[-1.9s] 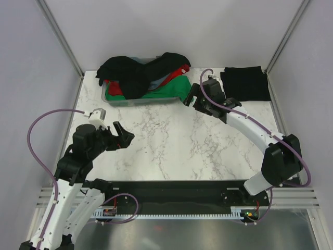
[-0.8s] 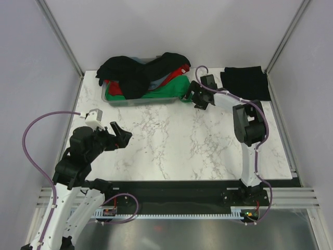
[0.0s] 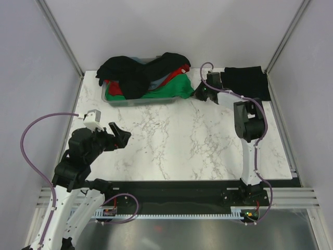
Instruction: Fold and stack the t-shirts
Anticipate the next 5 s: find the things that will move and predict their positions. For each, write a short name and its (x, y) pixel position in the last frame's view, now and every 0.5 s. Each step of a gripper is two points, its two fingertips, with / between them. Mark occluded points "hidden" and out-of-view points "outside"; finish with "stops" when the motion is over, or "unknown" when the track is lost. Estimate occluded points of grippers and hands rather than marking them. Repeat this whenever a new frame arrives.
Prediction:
green t-shirt: (160, 90) (202, 61) (231, 105) (242, 133) stops
clear plastic bin: (142, 83) (143, 84) (144, 84) (144, 84) (144, 84) (146, 86) (104, 107) (99, 103) stops
crumpled black t-shirt: (139, 72) (140, 72) (140, 72) (140, 72) (140, 72) (141, 75) (89, 101) (83, 99) stops
red t-shirt: (147, 82) (149, 85) (150, 86) (150, 86) (150, 86) (151, 88) (106, 104) (101, 103) stops
blue-grey t-shirt: (145, 75) (145, 75) (145, 75) (145, 75) (145, 75) (146, 77) (96, 100) (89, 99) stops
robot's left gripper: (114, 134)/(129, 133) (113, 134)/(129, 132) (112, 134)/(128, 131) (110, 114)/(126, 108) (100, 97)/(114, 92) (112, 105)/(114, 105) (93, 145)/(94, 143) (93, 140)/(93, 128) (93, 136)/(95, 120) (96, 137)/(104, 124) (98, 138)/(106, 125)
robot's right gripper: (192, 95)/(192, 95) (217, 7)/(217, 7) (230, 59)/(246, 67) (219, 123)/(233, 129) (214, 134)/(228, 139) (213, 136)/(226, 140) (215, 139)/(228, 143) (218, 141)/(232, 147) (211, 145)/(226, 152) (209, 146)/(221, 149) (214, 138)/(214, 138)

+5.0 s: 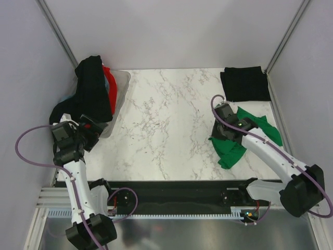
green t-shirt: (243, 134) (235, 132) (236, 133) (232, 137) (187, 135) (167, 126) (177, 139) (177, 139) (180, 134) (179, 126) (177, 129)
robot's left gripper: (98, 138)/(106, 125) (125, 133)/(139, 125) (175, 141)/(189, 140) (157, 135)/(171, 132) (125, 141)/(140, 136) (121, 141)/(136, 136) (129, 152)/(144, 147) (122, 162)/(135, 152) (135, 145)/(135, 145) (138, 115)/(138, 115) (170, 164)/(176, 166)
robot's right gripper: (215, 135)/(215, 135) (249, 116)/(249, 116) (249, 132)/(249, 132) (193, 136)/(193, 136) (154, 76)/(154, 76) (220, 111)/(220, 111) (228, 130)/(228, 130) (226, 128)/(226, 128) (227, 126)/(227, 126) (228, 83)/(228, 83) (221, 93)/(221, 93)

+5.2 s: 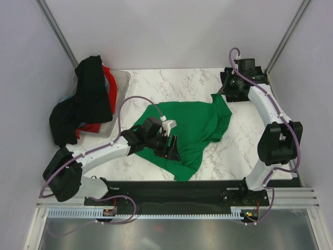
green t-shirt: (178, 134) (177, 135) (174, 135) (174, 134) (174, 143) (174, 143) (174, 143) (174, 143) (175, 139) (189, 117) (186, 140)
robot's left gripper: (171, 156)/(180, 159) (145, 121)/(157, 119) (153, 111)/(153, 111) (140, 103)/(140, 103) (123, 159)/(134, 152) (132, 124)/(141, 120) (139, 123)/(147, 120) (145, 120)/(147, 120) (143, 111)/(143, 111) (101, 88)/(101, 88) (71, 113)/(71, 113)
robot's right gripper: (220, 92)/(220, 92) (214, 103)/(214, 103) (204, 113)/(204, 113) (211, 94)/(211, 94) (225, 134)/(225, 134) (222, 140)/(222, 140) (220, 138)/(220, 138) (219, 138)/(219, 138) (220, 122)/(220, 122) (255, 84)/(255, 84) (320, 125)/(320, 125)

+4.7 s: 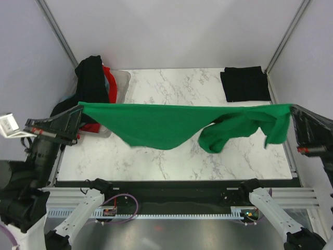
green t-shirt: (185, 124) (187, 153) (186, 150) (183, 141) (182, 147) (182, 146) (185, 136) (184, 127) stops
robot's left gripper: (81, 103)/(81, 103) (67, 117)/(67, 117) (96, 88)/(96, 88) (120, 102)/(133, 97) (122, 127)/(134, 122) (134, 137)/(146, 133) (143, 121)/(152, 117) (135, 97)/(144, 93) (137, 139)/(148, 136) (139, 156)/(149, 152) (144, 152)/(144, 152)
robot's right gripper: (294, 101)/(294, 101) (332, 136)/(332, 136) (274, 74)/(274, 74) (199, 90)/(215, 89) (205, 103)/(222, 105) (199, 114)/(214, 116) (200, 100)/(214, 104) (203, 86)/(217, 90) (215, 119)/(231, 125) (224, 140)/(238, 149) (230, 147)/(233, 149)

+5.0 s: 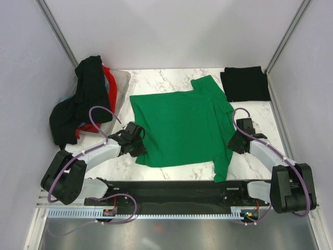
green t-shirt: (184, 127) (181, 123) (179, 121) (179, 121) (179, 121) (179, 121) (179, 121) (179, 121) (180, 121) (181, 121) (182, 114)
robot's left gripper: (145, 152)/(145, 152) (130, 148)/(130, 148) (125, 148)/(135, 142) (124, 154)/(132, 148) (124, 157)/(130, 152) (123, 163)/(133, 157) (118, 165)/(127, 158) (124, 157)/(124, 157) (123, 146)/(123, 146) (124, 144)/(124, 144) (121, 132)/(121, 132)
robot's right gripper: (229, 147)/(233, 149) (234, 139)/(234, 139) (229, 125)/(241, 132) (223, 155)/(230, 160) (222, 161)/(222, 161) (223, 152)/(223, 152) (224, 152)/(224, 152) (224, 153)/(224, 153) (226, 153)/(226, 153) (227, 148)/(227, 148) (222, 124)/(222, 124)

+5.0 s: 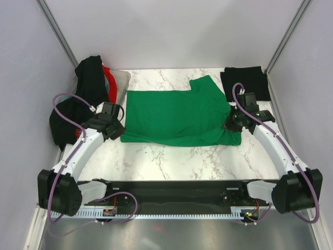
green t-shirt: (182, 115) (182, 113) (182, 113) (182, 113) (182, 113) (182, 113) (183, 117) (184, 129) (181, 139) stops
clear plastic bin: (99, 103) (99, 103) (99, 103) (99, 103) (99, 101) (97, 98) stops
robot's left gripper: (122, 133)/(122, 133) (125, 125)/(125, 125) (118, 127)/(130, 118) (120, 149)/(132, 141) (123, 145)/(133, 137) (130, 135)/(130, 135) (126, 114)/(126, 114) (126, 151)/(126, 151) (113, 148)/(125, 137) (109, 142)/(124, 134) (109, 140)/(123, 133)
robot's right gripper: (223, 127)/(223, 127) (221, 112)/(221, 112) (222, 112)/(237, 117) (225, 133)/(237, 140) (230, 134)/(240, 141) (234, 136)/(234, 136) (245, 104)/(245, 104) (239, 146)/(239, 147) (241, 140)/(251, 154) (209, 95)/(224, 100) (201, 96)/(215, 97)

